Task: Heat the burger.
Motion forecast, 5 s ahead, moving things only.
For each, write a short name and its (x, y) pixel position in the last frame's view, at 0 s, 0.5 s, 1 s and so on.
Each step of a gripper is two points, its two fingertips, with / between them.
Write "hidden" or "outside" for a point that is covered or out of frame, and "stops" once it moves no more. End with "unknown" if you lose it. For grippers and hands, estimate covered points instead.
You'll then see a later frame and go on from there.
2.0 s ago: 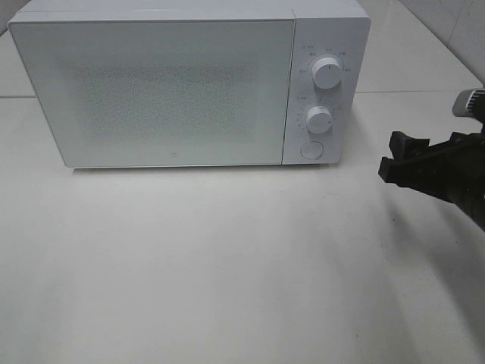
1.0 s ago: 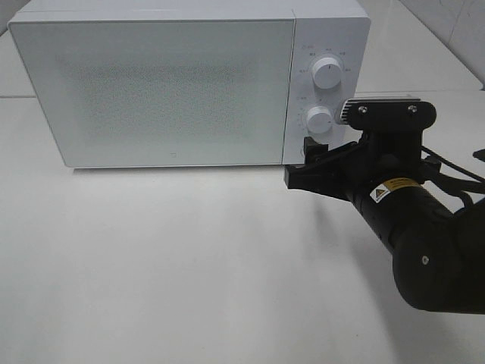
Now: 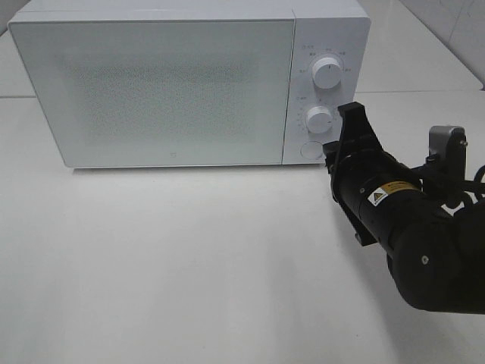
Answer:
white microwave door: (159, 93) (159, 93) (159, 93) (159, 93) (159, 93) (159, 93) (159, 93) (159, 93) (159, 93) (144, 122) (102, 154)
black robot gripper: (335, 152)/(336, 155) (341, 157)/(341, 160) (346, 157)/(346, 160) (337, 149)/(337, 152) (316, 157)/(316, 160) (316, 150)/(316, 153) (311, 148)/(311, 151) stops

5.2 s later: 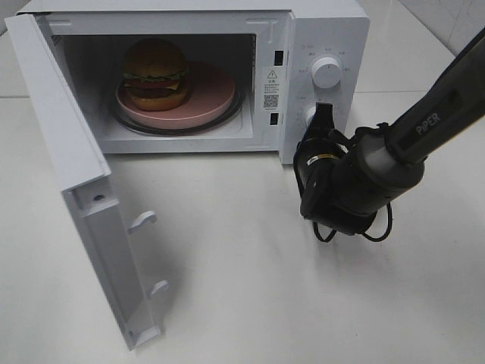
white microwave door: (80, 165) (56, 176) (52, 178) stops
black robot gripper: (311, 148)/(311, 151) (312, 147)/(312, 150) (314, 157)/(314, 160) (313, 158)/(305, 175) (301, 147)/(294, 178) (288, 133)/(284, 178) (274, 119)/(273, 178) (288, 114)/(297, 177) (280, 104)/(296, 173) (267, 97)/(287, 170) (232, 95)/(249, 168)

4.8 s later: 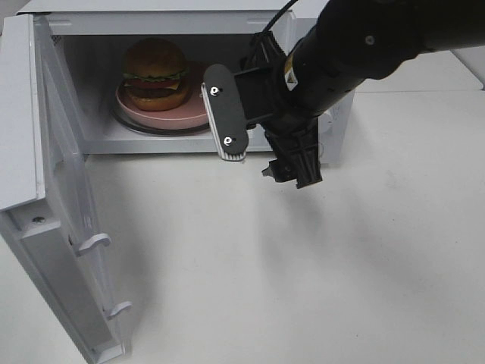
pink plate: (176, 96) (176, 96) (176, 96) (176, 96) (176, 96) (176, 96) (181, 96) (189, 99) (189, 104) (188, 110) (187, 117)
burger: (155, 75) (155, 75) (155, 75) (155, 75) (155, 75) (155, 75) (161, 75) (167, 79) (166, 88) (162, 93) (161, 95)
black robot gripper: (244, 97)/(263, 172) (214, 91)/(227, 163) (195, 83)/(205, 150) (180, 83)/(186, 148) (175, 83)/(177, 145) (176, 91)/(178, 143) (183, 120)/(183, 129) (189, 124)/(190, 132) (194, 130)/(195, 138) (200, 137)/(201, 145) (208, 144)/(210, 153)

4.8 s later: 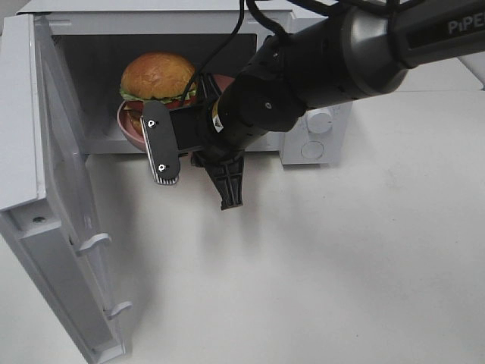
pink plate: (186, 115) (190, 120) (207, 126) (231, 139) (255, 146) (292, 153) (336, 160) (400, 150) (474, 143) hidden hidden
burger: (159, 95) (164, 96) (181, 99) (203, 111) (223, 114) (257, 117) (300, 121) (360, 105) (433, 93) hidden hidden
black robot gripper: (205, 141)/(206, 150) (214, 148)/(215, 157) (233, 156)/(234, 166) (260, 169)/(261, 180) (286, 182)/(288, 194) (320, 195)/(323, 210) (347, 216)/(352, 236) (405, 208)/(409, 229) (470, 197)/(465, 221) outside outside

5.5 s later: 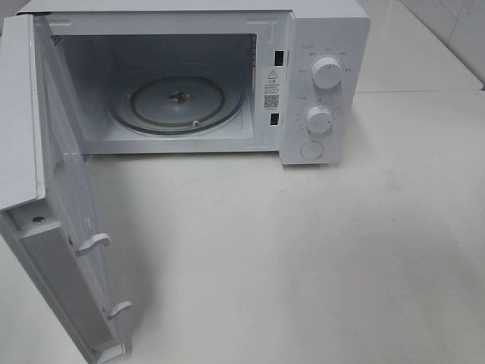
black robot gripper: outside outside (483, 246)/(483, 259) (483, 261)/(482, 273) (475, 273)/(472, 284) (470, 271)/(462, 291) (476, 252)/(462, 289) (482, 228)/(463, 281) outside outside outside

